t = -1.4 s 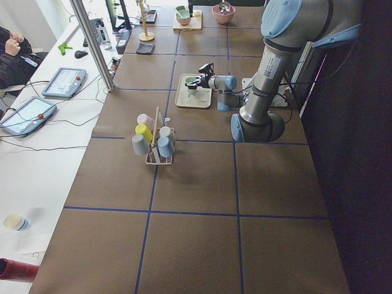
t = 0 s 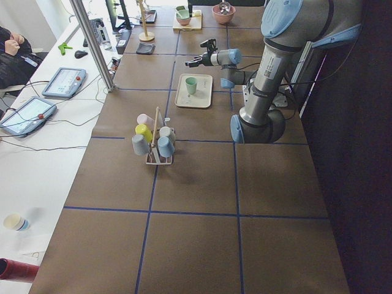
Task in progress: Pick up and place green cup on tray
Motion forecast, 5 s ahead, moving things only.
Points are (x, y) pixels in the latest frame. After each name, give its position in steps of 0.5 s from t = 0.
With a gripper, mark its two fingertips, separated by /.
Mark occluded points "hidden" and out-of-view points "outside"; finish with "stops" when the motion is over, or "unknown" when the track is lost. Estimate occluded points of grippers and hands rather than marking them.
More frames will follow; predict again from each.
robot's left gripper: (186, 64)/(194, 59) (178, 60)/(187, 56) (159, 66)/(169, 60) (138, 85)/(150, 77) (130, 115)/(143, 103) (132, 166)/(143, 149) (159, 208)/(165, 188) (170, 219)/(176, 197) (168, 216)/(173, 195) stops
robot's right gripper: (191, 18)/(191, 12) (191, 18)/(190, 12) (190, 17)/(190, 10) (190, 16)/(189, 10) (190, 15)/(190, 9) (190, 14)/(190, 8) (190, 12)/(190, 7) (189, 9)/(190, 4) (191, 4)/outside (195, 1)/outside (195, 0)/outside

